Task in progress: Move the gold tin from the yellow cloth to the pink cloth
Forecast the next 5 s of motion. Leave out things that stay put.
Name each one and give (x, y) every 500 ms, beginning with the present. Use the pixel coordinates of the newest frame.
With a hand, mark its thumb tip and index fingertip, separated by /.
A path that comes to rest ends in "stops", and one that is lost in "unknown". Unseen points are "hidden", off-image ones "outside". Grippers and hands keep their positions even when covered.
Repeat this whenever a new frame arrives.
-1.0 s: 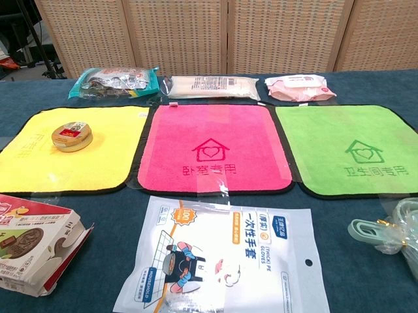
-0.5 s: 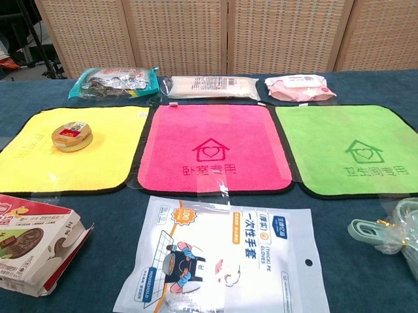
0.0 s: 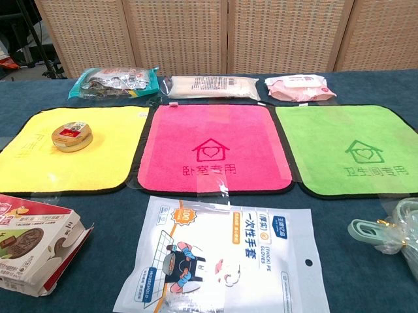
round gold tin: (72, 137) (72, 137) (72, 137) (72, 137) (72, 137) (72, 137) (72, 137) (73, 137) (82, 136) (94, 136) (111, 137)
black robot hand: outside outside outside (14, 103)/(15, 91) (25, 93)/(27, 96) (25, 89)/(27, 102) (31, 92)/(32, 108) (49, 95)/(49, 111) (61, 94)/(61, 109) (75, 96)/(74, 109) (94, 98)/(92, 109)

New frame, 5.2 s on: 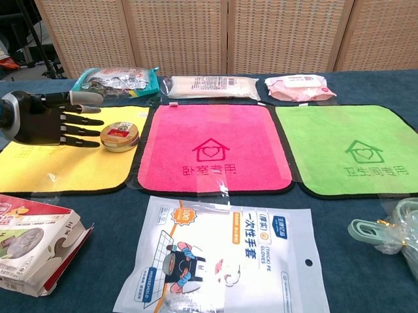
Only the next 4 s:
round gold tin: (120, 137) (146, 138) (170, 136) (181, 134) (198, 135) (219, 136) (231, 136) stops
black robot hand: (103, 100)/(101, 110) (129, 100)/(126, 111) (157, 100)/(152, 110) (171, 98)/(162, 107) (193, 100)/(181, 108) (217, 98)/(201, 106) (226, 98)/(207, 103) (180, 93)/(167, 77) (97, 97)/(107, 35)

